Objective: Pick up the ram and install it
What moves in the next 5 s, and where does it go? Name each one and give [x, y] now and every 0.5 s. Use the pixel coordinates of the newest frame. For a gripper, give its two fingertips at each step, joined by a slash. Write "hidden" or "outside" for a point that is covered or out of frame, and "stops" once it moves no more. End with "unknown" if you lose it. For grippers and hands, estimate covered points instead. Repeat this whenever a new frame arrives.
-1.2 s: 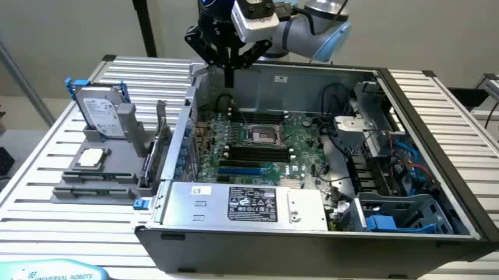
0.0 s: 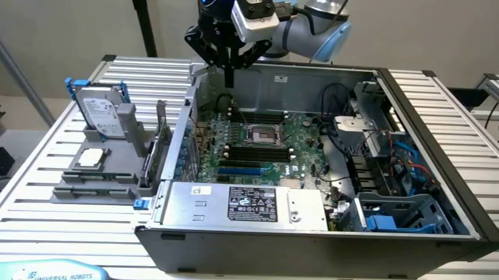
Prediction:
gripper: [230, 84]/[229, 84] [223, 84]/[222, 84] [209, 85]/[209, 85] [195, 86]/[195, 86] [181, 88]/[180, 88] [166, 89]/[166, 89] [152, 91]/[151, 91] [137, 94]/[137, 94] [123, 98]/[123, 98] [109, 101]/[109, 101] [96, 106]/[95, 106]

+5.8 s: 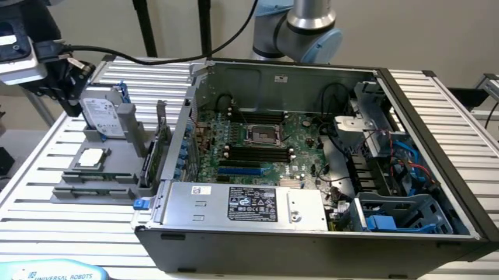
gripper: [75, 113]/[75, 113] [67, 118]/[67, 118] [62, 127]/[62, 127] [62, 129]/[61, 129] stops

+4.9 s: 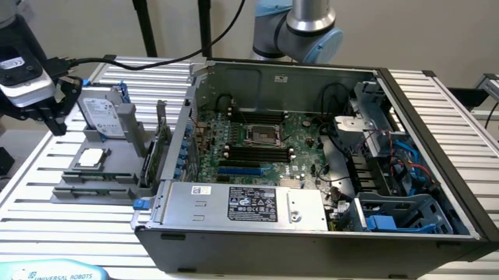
gripper: [61, 131]/[61, 131] [61, 132]/[61, 132] [61, 133]/[61, 133] [62, 135]/[61, 135] [62, 136]/[62, 136] [63, 137]/[63, 138] [64, 139]/[63, 139] [64, 140]/[64, 140] stops

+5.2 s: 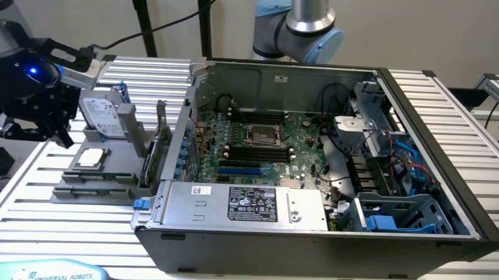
gripper: [66, 144]/[66, 145] [66, 146]/[66, 146] [68, 147]/[68, 147] [74, 149]/[74, 150] [77, 152]/[77, 152] [79, 155]/[78, 155] [79, 159]/[78, 159] [82, 159]/[77, 168] [85, 161]/[78, 173] [86, 164]/[80, 176] [88, 167]/[82, 179]

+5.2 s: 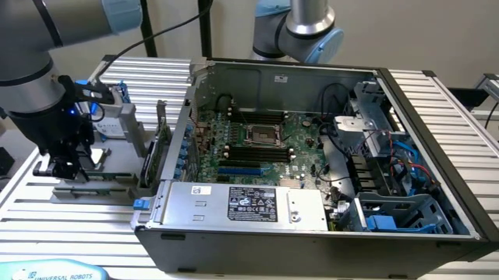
gripper: [89, 168]/[83, 180] [90, 172]/[85, 184] [92, 176]/[86, 188] [94, 179]/[88, 191] [95, 182]/[90, 194] [97, 185]/[92, 197] stops

